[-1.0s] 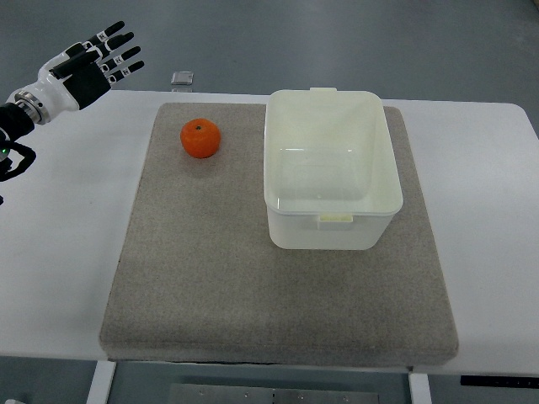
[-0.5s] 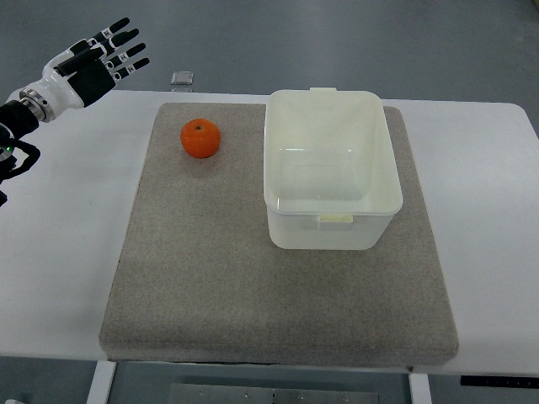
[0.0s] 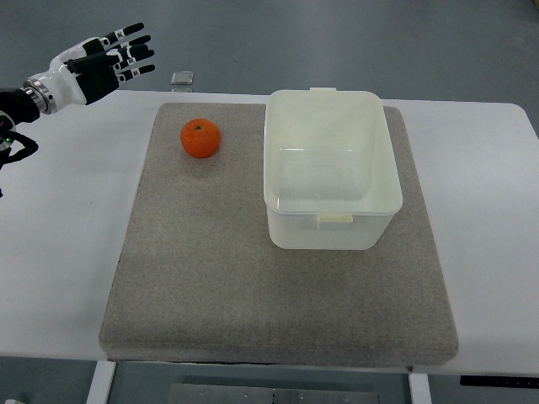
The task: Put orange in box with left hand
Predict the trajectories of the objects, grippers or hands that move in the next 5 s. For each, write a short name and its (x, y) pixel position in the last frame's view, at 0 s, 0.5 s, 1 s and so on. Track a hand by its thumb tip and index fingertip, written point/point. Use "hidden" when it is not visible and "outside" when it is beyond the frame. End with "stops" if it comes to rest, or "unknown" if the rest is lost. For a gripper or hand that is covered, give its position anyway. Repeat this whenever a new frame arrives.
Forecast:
orange: (200, 138) (200, 138) (200, 138) (200, 138) (200, 138) (198, 142) (198, 127) (193, 85) (236, 65) (282, 88) (308, 124)
left robot hand: (147, 50)/(142, 25) (170, 104)/(178, 58) (183, 134)/(199, 80) (188, 147)/(211, 95) (194, 161)/(222, 110) (197, 166)/(219, 131) (197, 152)/(219, 120) (194, 112)/(217, 77) (233, 97)/(265, 59) (274, 120)/(312, 84) (298, 153)/(337, 121)

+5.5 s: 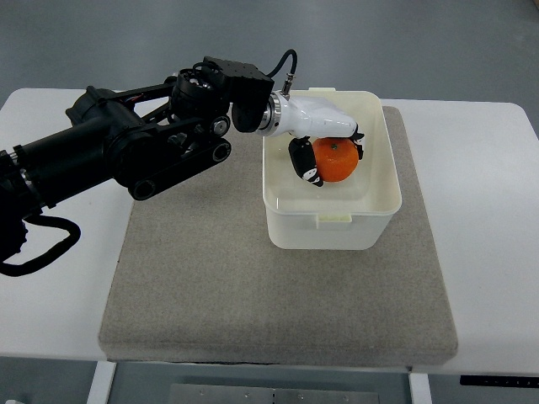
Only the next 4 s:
orange: (334, 158) (325, 197) (340, 200) (346, 193) stops
left robot hand: (321, 185)/(361, 157) (311, 182)/(375, 135) (323, 120)/(352, 51) (285, 62)/(275, 2) (227, 51)/(215, 7) (185, 56)/(188, 18) (144, 60)/(161, 29) (126, 60)/(149, 32) (125, 59)/(149, 30)

